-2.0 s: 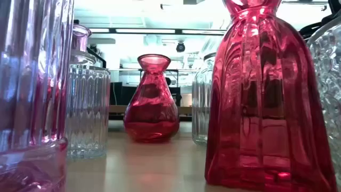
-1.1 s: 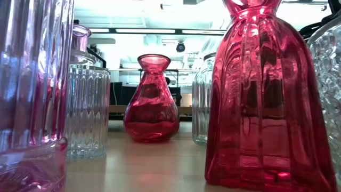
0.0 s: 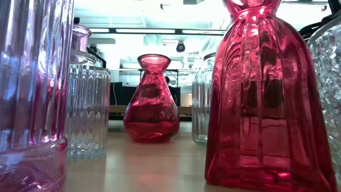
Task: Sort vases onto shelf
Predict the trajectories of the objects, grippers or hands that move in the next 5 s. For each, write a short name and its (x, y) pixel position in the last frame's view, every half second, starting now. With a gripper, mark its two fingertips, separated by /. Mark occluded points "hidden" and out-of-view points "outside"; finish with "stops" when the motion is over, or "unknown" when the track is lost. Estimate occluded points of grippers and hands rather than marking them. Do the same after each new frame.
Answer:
robot's left gripper: (78, 18)/(73, 13) outside outside outside outside (138, 9)/(135, 0) (105, 6)/outside outside (98, 13)/outside (95, 26)/(80, 7) (97, 36)/(83, 20)

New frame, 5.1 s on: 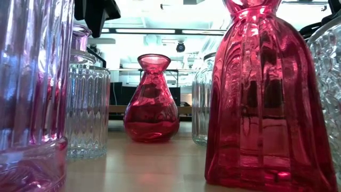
purple tapered glass vase: (72, 88) (72, 88) (72, 88) (72, 88) (69, 87) (66, 85) hidden hidden (81, 55) (100, 65) (118, 74)
robot's left gripper: (96, 37)/(81, 21) (94, 41)/(79, 26) (93, 42)/(79, 26) (89, 53)/(74, 39) (83, 49)/(78, 45) (72, 42)/(71, 40) (58, 33)/(56, 30) (77, 13)/(76, 11) (97, 12)/(96, 11) (120, 32)/(120, 31) (122, 52)/(122, 52)

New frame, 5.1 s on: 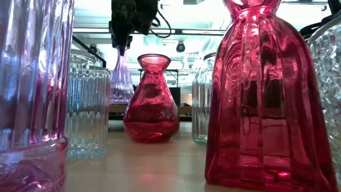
robot's left gripper: (123, 54)/(123, 54) (121, 60)/(121, 59) (119, 63)/(119, 60) (118, 56)/(118, 52) (121, 34)/(121, 29) outside outside outside (2, 12)/outside outside outside

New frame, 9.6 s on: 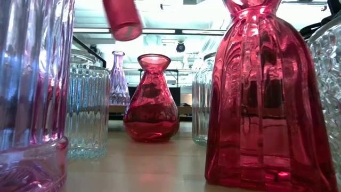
red ribbed cylindrical bottle vase: (120, 12) (159, 17) (171, 41) (161, 55) (152, 67) (148, 74) (148, 76) (148, 76) (148, 76) (147, 77) (145, 78)
robot's left gripper: outside outside (164, 24)/(164, 22) (154, 43)/(154, 42) (150, 48)/(150, 47) (149, 55)/(149, 54) (149, 59)/(149, 58) (149, 59)/(149, 58) (149, 59)/(149, 58) (143, 64)/(144, 61) (146, 66)/(147, 63)

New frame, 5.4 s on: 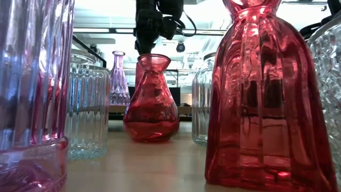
robot's left gripper: (145, 66)/(146, 64) (144, 63)/(145, 61) (144, 62)/(145, 60) (144, 63)/(145, 61) (153, 48)/(154, 45) (158, 7)/(158, 0) outside outside outside outside outside

